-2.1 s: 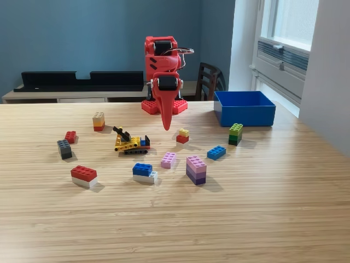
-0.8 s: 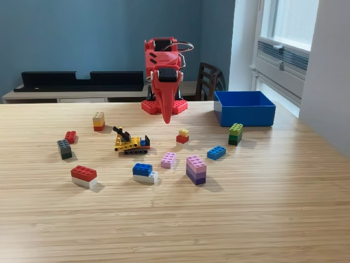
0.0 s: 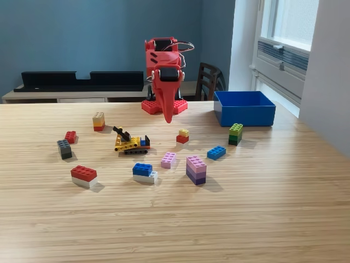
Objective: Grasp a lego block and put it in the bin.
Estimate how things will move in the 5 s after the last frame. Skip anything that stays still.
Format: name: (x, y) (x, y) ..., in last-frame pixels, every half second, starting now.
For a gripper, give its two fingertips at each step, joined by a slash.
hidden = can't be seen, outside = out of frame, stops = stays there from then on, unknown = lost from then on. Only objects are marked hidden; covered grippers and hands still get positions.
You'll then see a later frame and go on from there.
gripper: (168, 128)/(168, 128) (177, 115)/(178, 110) (177, 111)/(181, 107) (173, 121)/(178, 123) (172, 133)/(178, 144) (168, 133)/(172, 145) (165, 132)/(167, 143) (165, 126)/(168, 128) (185, 125)/(195, 125) (186, 134)/(197, 137) (183, 156)/(189, 172)

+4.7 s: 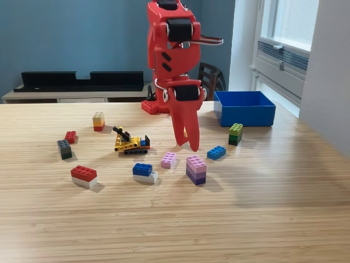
pink and purple lego stack: (196, 170) (196, 170) (196, 170) (196, 170) (196, 170) (196, 168) (196, 166) (213, 145) (241, 110) (271, 72) (261, 79)
gripper: (182, 147)/(190, 157) (184, 160)/(191, 176) (186, 173)/(195, 190) (200, 173)/(210, 187) (189, 174)/(196, 187) (189, 174)/(195, 185) (189, 175)/(193, 182) (202, 160)/(207, 167) (238, 115)/(248, 118) (266, 82)/(278, 82) (252, 88)/(264, 90)

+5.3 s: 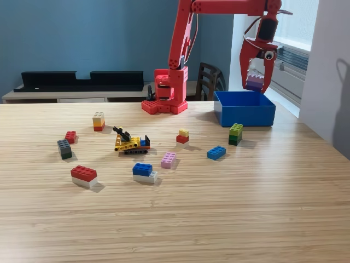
gripper: (247, 91)/(258, 94) (243, 90)/(266, 97) (251, 88)/(258, 90) (227, 93)/(228, 94) (184, 99)/(184, 99) (172, 100)/(172, 100) (147, 98)/(147, 98) (139, 100)/(139, 100) (122, 104)/(121, 105) (115, 105)/(114, 106) (109, 103)/(100, 107)

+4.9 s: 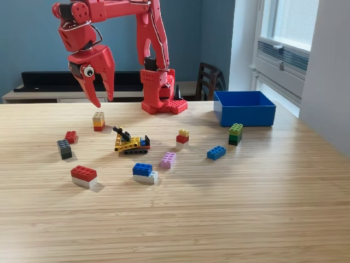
tan, orange and red lego stack: (99, 122) (99, 122) (99, 122) (100, 122) (101, 122) (110, 120) (113, 109) (167, 90) (225, 77) (247, 76) (244, 76)
gripper: (109, 103)/(102, 107) (106, 100)/(92, 105) (108, 109)/(93, 114) (104, 117)/(89, 122) (111, 124)/(98, 128) (111, 123)/(107, 124) (114, 113)/(110, 114) (144, 95)/(141, 96) (225, 84)/(227, 85) (243, 81)/(247, 82) (241, 82)/(245, 83)

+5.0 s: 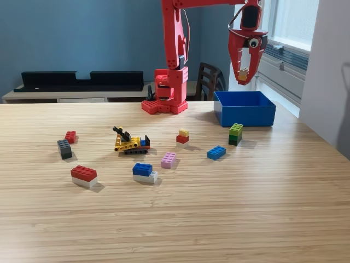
tan, orange and red lego stack: (244, 76) (244, 106) (245, 110) (246, 111) (246, 111) (246, 111) (246, 111) (246, 111) (246, 111) (246, 111) hidden
gripper: (241, 82)/(245, 83) (242, 81)/(260, 84) (231, 80)/(238, 81) (199, 82)/(202, 83) (185, 82)/(185, 82) (177, 83)/(177, 83) (176, 83)/(176, 83) (182, 87)/(182, 88) (210, 92)/(219, 94) (215, 112)/(231, 119) (218, 122)/(237, 130)

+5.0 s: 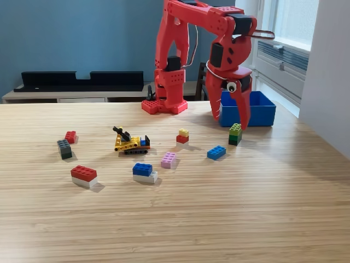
green lego stack: (236, 134) (236, 134) (236, 134) (236, 134) (233, 134) (230, 133) (241, 105) (255, 88) (257, 84) (253, 97) (250, 106)
gripper: (218, 122)/(237, 130) (229, 125)/(249, 132) (234, 125)/(254, 131) (231, 129)/(250, 136) (228, 136)/(241, 140) (228, 139)/(232, 140) (242, 111)/(246, 112) (254, 94)/(259, 96) (254, 90)/(259, 91) (251, 91)/(264, 94) (260, 88)/(264, 88)

